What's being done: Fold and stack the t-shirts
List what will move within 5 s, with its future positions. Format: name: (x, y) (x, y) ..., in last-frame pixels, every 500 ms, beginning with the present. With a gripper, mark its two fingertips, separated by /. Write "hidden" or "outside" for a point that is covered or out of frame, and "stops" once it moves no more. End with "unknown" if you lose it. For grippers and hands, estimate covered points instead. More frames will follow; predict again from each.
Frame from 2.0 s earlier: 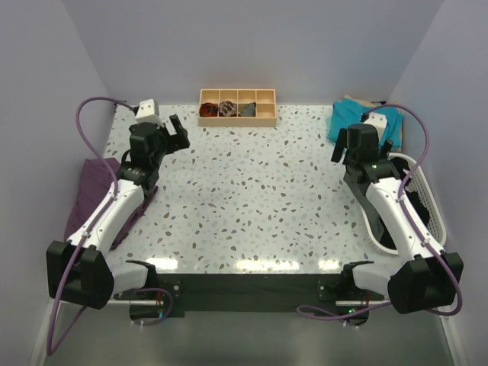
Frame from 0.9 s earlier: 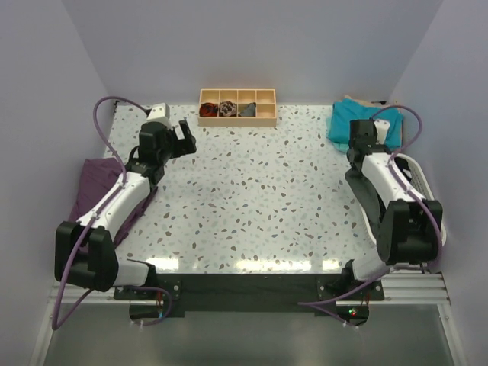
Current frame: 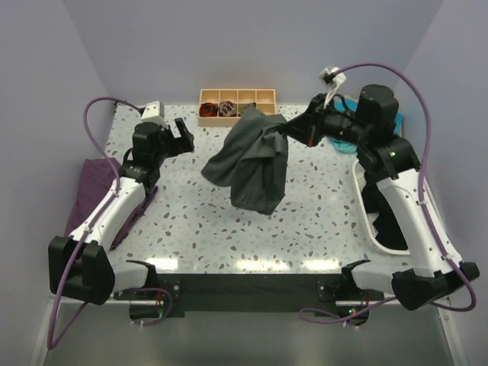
dark grey t-shirt: (250, 159) (252, 209) (252, 209) (254, 206) (264, 190) (276, 188) (286, 178) (297, 173) (307, 180) stops
robot's left gripper: (167, 141)/(192, 136) (164, 144)/(189, 139) (169, 150)/(194, 146) (170, 152)/(194, 148) (170, 152)/(194, 148) (180, 152)/(203, 150) (224, 174)/(244, 177) (252, 179)/(253, 179) (256, 175)/(260, 176) (260, 179)/(270, 182) (258, 183)/(265, 185)
robot's right gripper: (279, 128)/(279, 128) (287, 167)/(298, 166) (251, 215)/(260, 210) (249, 217)/(249, 217) (310, 134)/(310, 134) (323, 137)/(323, 137) (316, 119)/(316, 119) (330, 118)/(330, 118) (334, 122)/(334, 122) (331, 126)/(331, 126) (330, 129)/(330, 129)

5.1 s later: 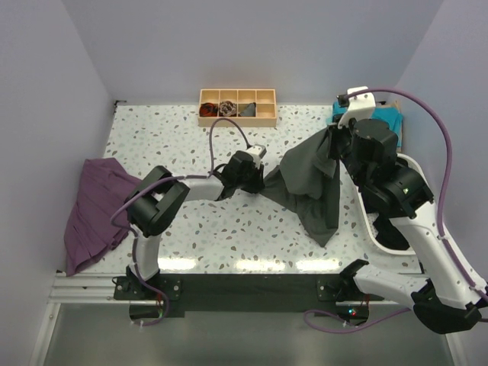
dark grey t-shirt: (308, 183) (299, 180) (258, 166) (237, 177) (224, 186) (211, 191) (212, 191) (212, 191) (212, 191) (211, 188) (213, 185)
robot's left gripper: (260, 184)/(264, 186) (255, 181)/(255, 181) (189, 130)/(189, 130) (154, 125)/(154, 125) (157, 122)/(157, 122) (170, 119)/(170, 119) (176, 124)/(176, 124) (177, 124)/(177, 124) (177, 124)/(177, 124) (177, 125)/(177, 125) (156, 115)/(156, 115)
robot's right gripper: (330, 129)/(330, 129) (337, 130)/(337, 130) (338, 148)/(338, 148) (325, 190)/(325, 190) (314, 185)/(328, 185) (261, 210)/(271, 205) (233, 237)/(241, 227) (221, 231)/(229, 218) (221, 236)/(227, 225) (229, 226)/(229, 226) (281, 168)/(281, 168)

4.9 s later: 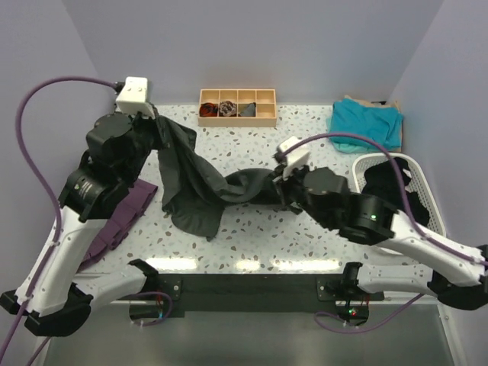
dark grey t-shirt: (210, 183) (227, 193) (242, 204) (250, 221) (251, 214) (249, 200) (251, 196) (251, 196) (251, 196) (248, 195) (240, 197)
robot's left gripper: (163, 116)/(163, 116) (84, 115)/(84, 115) (123, 130)/(123, 130) (202, 141)/(202, 141) (199, 139)/(199, 139) (211, 122)/(211, 122) (189, 113)/(202, 115) (212, 141)/(228, 141) (217, 195)/(232, 193) (203, 191)/(219, 189) (190, 189)/(206, 187)
robot's right gripper: (270, 173)/(270, 173) (340, 154)/(340, 154) (366, 148)/(366, 148) (318, 164)/(318, 163) (320, 150)/(320, 150) (321, 135)/(321, 135) (324, 120)/(344, 122) (306, 149)/(328, 151) (300, 193)/(320, 196) (299, 209)/(318, 212) (288, 234)/(306, 234)

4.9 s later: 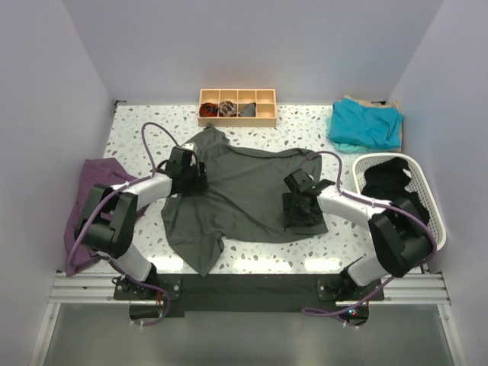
dark grey t-shirt: (240, 196) (239, 200) (239, 203) (241, 211) stops
robot's left gripper: (190, 188)/(207, 187) (188, 190)/(205, 188) (191, 198)/(208, 197) (189, 205)/(206, 204) (183, 207)/(201, 206) (184, 146)/(207, 143) (188, 145)/(207, 142) (193, 146)/(211, 143) (193, 144)/(211, 142) (201, 141)/(209, 141) (206, 138)/(207, 138)
robot's right gripper: (288, 227)/(307, 226) (298, 225)/(320, 227) (276, 210)/(297, 209) (282, 229)/(303, 230) (291, 221)/(316, 222) (300, 169)/(323, 175) (299, 165)/(319, 170) (299, 165)/(316, 169) (298, 170)/(315, 175) (301, 175)/(312, 178) (307, 174)/(309, 174)

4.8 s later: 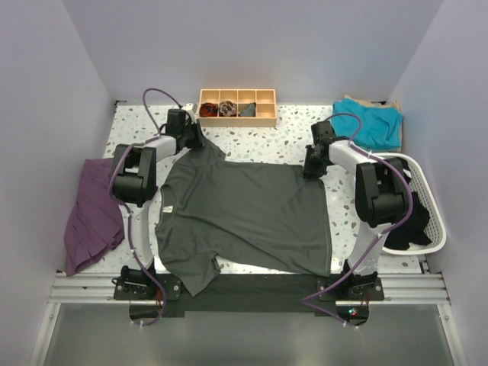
dark grey t-shirt: (242, 216) (243, 211) (243, 206) (246, 205) (245, 210) (244, 218) stops
robot's left gripper: (204, 142)/(206, 142) (208, 128)/(208, 128) (209, 127)/(209, 127) (210, 131)/(210, 131) (215, 135)/(215, 135) (205, 156)/(205, 156) (198, 179)/(199, 179) (181, 184)/(194, 182) (197, 176)/(207, 173) (196, 187)/(206, 185) (206, 184)/(213, 183)
robot's right gripper: (304, 176)/(308, 177) (311, 167)/(311, 167) (320, 153)/(320, 153) (326, 154)/(326, 154) (322, 166)/(322, 166) (325, 193)/(325, 193) (329, 201)/(329, 201) (327, 200)/(337, 202) (316, 189)/(323, 191) (310, 208)/(315, 209) (309, 210)/(314, 211)

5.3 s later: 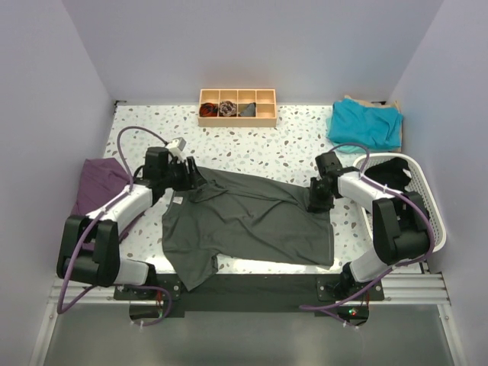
dark grey t-shirt: (244, 221) (244, 221) (244, 221) (244, 223) (244, 223) (245, 221) (248, 215) (249, 210) stops
robot's left gripper: (194, 183)/(206, 181) (206, 191)/(209, 191) (203, 198)/(203, 198) (205, 214)/(211, 215) (205, 178)/(221, 180) (207, 186)/(222, 188) (203, 181)/(218, 183) (212, 170)/(227, 172) (226, 183)/(239, 186) (220, 188)/(234, 192) (223, 189)/(231, 191)
robot's right gripper: (308, 210)/(313, 211) (307, 210)/(312, 211) (307, 210)/(312, 212) (307, 210)/(312, 212) (306, 202)/(313, 203) (310, 200)/(317, 201) (313, 176)/(320, 177) (311, 165)/(320, 167) (310, 173)/(319, 175) stops

